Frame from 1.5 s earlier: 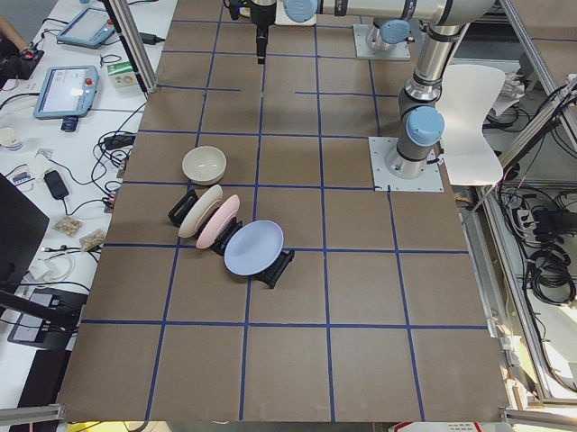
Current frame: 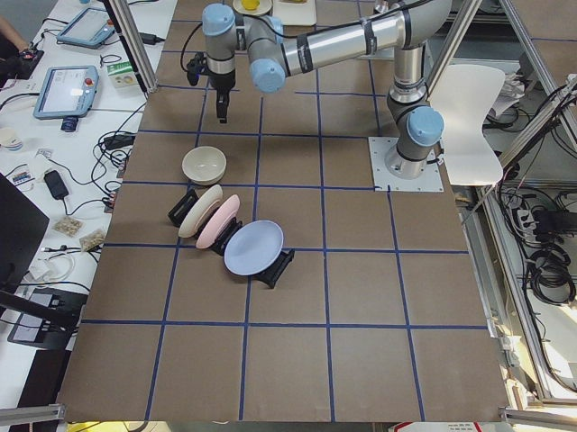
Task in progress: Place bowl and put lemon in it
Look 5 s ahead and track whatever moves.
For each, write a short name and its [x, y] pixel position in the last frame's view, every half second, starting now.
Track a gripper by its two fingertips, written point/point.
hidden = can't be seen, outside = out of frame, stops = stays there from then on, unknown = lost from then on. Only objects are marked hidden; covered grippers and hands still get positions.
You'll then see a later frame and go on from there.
cream bowl: [204, 166] [204, 166] [204, 166] [209, 159] [215, 151] [225, 121] [237, 87] [248, 80] [252, 82] stops
robot's left gripper: [224, 122]/[227, 103] [209, 173]/[213, 153] [207, 186]/[210, 169] [208, 179]/[209, 177] [212, 169]/[212, 169] [227, 133]/[227, 133] [241, 93]/[241, 93] [251, 93]/[251, 93] [254, 97]/[254, 90] [246, 89]/[248, 72] [258, 70]/[262, 53]
robot's right gripper: outside outside outside [249, 3]/outside [249, 7]/outside [252, 5]/outside outside outside [252, 13]/[254, 5] [252, 29]/[254, 22] [250, 50]/[252, 42]

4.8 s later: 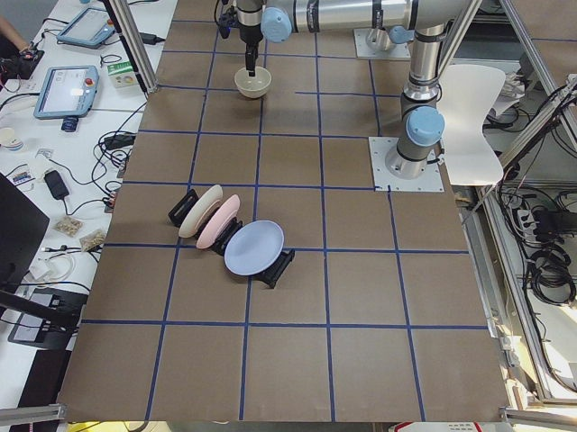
robot's left gripper: [253, 75]/[256, 58] [265, 68]/[268, 51] [264, 70]/[267, 52] [261, 68]/[264, 51] [262, 68]/[265, 51] [262, 68]/[264, 50] [262, 68]/[264, 50] [261, 68]/[264, 50] [261, 69]/[263, 51] [269, 70]/[271, 52] [271, 70]/[272, 53]
robot's right gripper: [251, 42]/[252, 34] [251, 64]/[253, 56] [252, 77]/[254, 69] [252, 84]/[254, 76] [253, 88]/[255, 80] [251, 84]/[255, 72] [253, 48]/[258, 35] [264, 5]/outside outside outside outside

